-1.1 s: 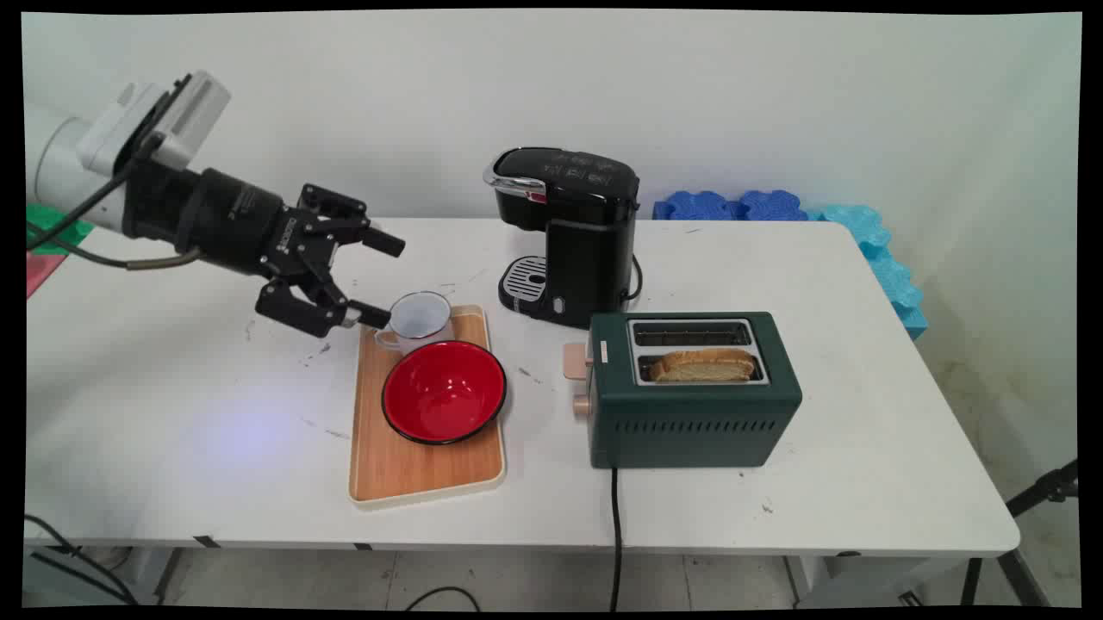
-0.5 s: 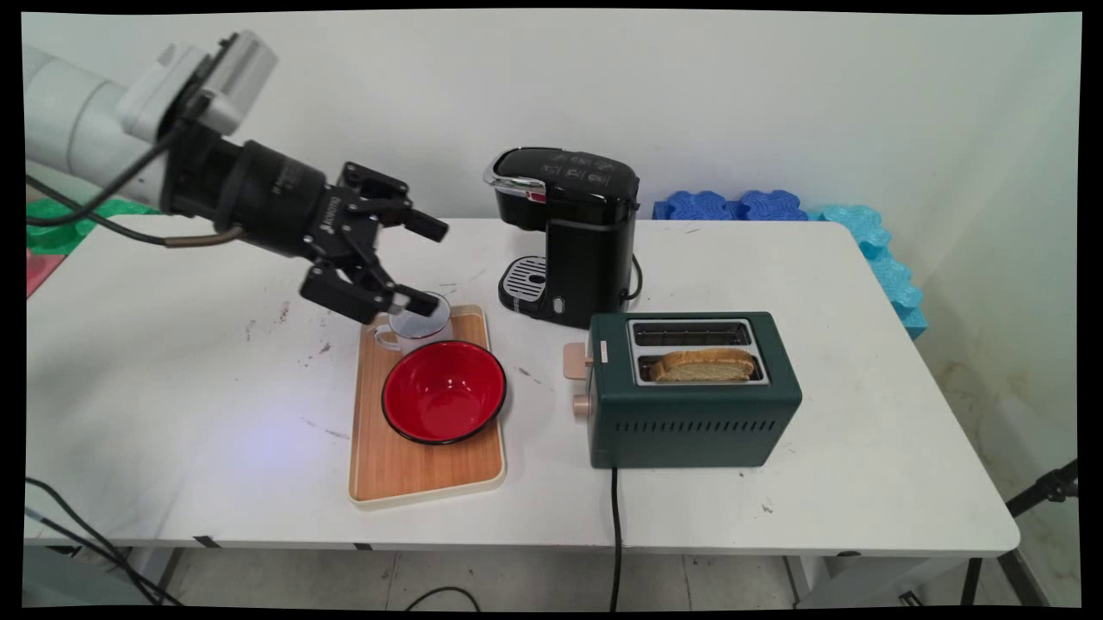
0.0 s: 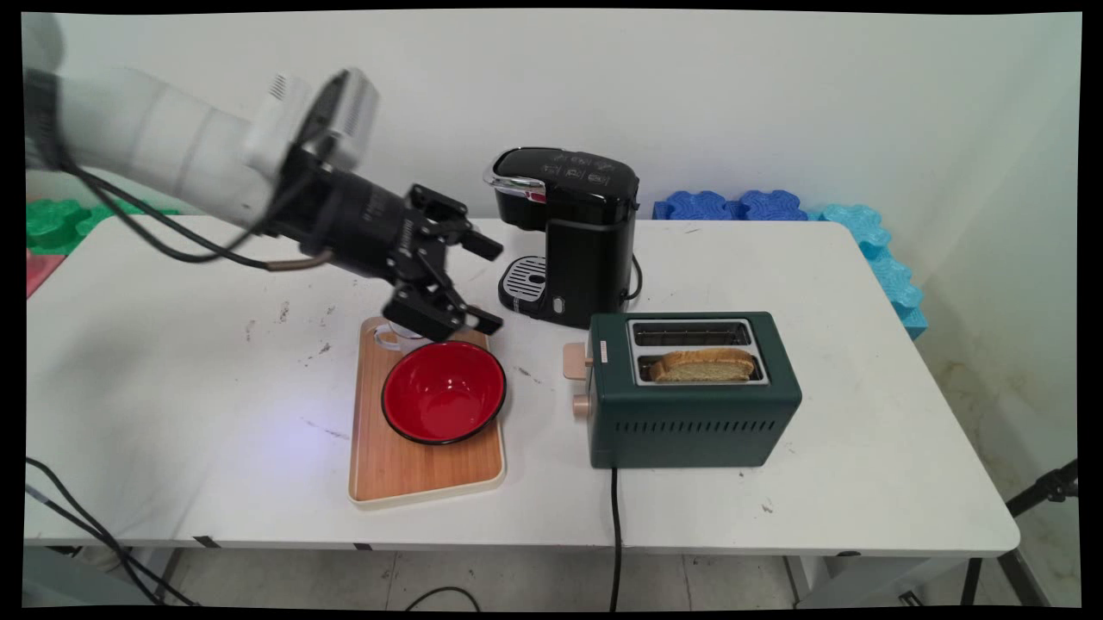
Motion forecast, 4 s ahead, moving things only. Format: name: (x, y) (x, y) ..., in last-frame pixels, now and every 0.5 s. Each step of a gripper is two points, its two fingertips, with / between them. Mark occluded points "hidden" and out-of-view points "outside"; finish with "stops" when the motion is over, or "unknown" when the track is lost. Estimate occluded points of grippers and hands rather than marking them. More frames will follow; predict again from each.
beige toaster lever: (576, 360) (576, 360) (576, 360) (576, 362) (576, 365) (576, 368) (576, 375) (576, 382) (576, 387)
black robot gripper: (500, 251)/(500, 325) (535, 302)/(534, 330) (555, 332)/(552, 339) (567, 344)/(563, 351) (577, 356)/(574, 363) (586, 366)/(582, 373) (585, 369)/(580, 376) stops

